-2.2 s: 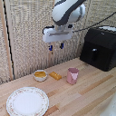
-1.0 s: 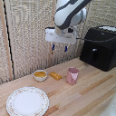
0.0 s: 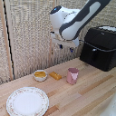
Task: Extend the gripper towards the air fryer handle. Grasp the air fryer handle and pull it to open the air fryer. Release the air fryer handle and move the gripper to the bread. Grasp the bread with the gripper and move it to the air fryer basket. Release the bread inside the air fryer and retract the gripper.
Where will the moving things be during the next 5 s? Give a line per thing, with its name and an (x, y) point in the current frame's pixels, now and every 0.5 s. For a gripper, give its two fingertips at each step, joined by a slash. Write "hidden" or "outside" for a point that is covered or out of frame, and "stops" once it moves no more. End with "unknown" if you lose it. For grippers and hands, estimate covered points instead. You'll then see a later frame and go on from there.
gripper: (71, 51)/(63, 48) (77, 53)/(69, 50) (83, 52)/(76, 50) (88, 55)/(81, 53) (95, 58)/(88, 55) (97, 57)/(91, 54) (97, 52)/(90, 49) (99, 52)/(93, 50) (98, 51)/(94, 51) (98, 51)/(94, 51) (97, 52)/(93, 51)

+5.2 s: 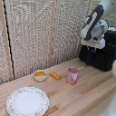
black air fryer basket: (98, 55) (95, 57) (93, 59) (91, 61) (90, 62) stops
gripper: (96, 52)/(92, 51) (91, 53)/(88, 52) (87, 57)/(84, 55) (85, 59)/(81, 58) (85, 61)/(80, 59) (85, 53)/(77, 51) (81, 50)/(71, 48) (75, 53)/(65, 52) (64, 60)/(54, 59) (63, 64)/(53, 65) (62, 66)/(52, 67)

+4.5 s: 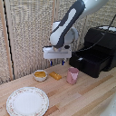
golden bread piece: (55, 76) (55, 76) (55, 76) (55, 76) (55, 76) (55, 76) (55, 76) (54, 71) (55, 58) (58, 48) (64, 40)
gripper: (63, 64)/(53, 65) (62, 66)/(52, 67) (61, 68)/(52, 70) (60, 71)/(51, 73) (62, 75)/(54, 77) (62, 75)/(54, 78) (60, 76)/(55, 78) (58, 72)/(53, 74) (59, 59)/(53, 60) (62, 48)/(55, 49) (67, 41)/(60, 41)

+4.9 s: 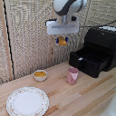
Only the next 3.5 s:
golden bread piece: (62, 41) (71, 38) (78, 39) (83, 41) (88, 43) (89, 50) (89, 55) hidden
gripper: (66, 42)/(59, 42) (75, 39)/(67, 39) (83, 40)/(76, 40) (88, 42)/(81, 41) (93, 45)/(86, 44) (94, 52)/(88, 50) (94, 57)/(88, 56) (95, 62)/(86, 60)

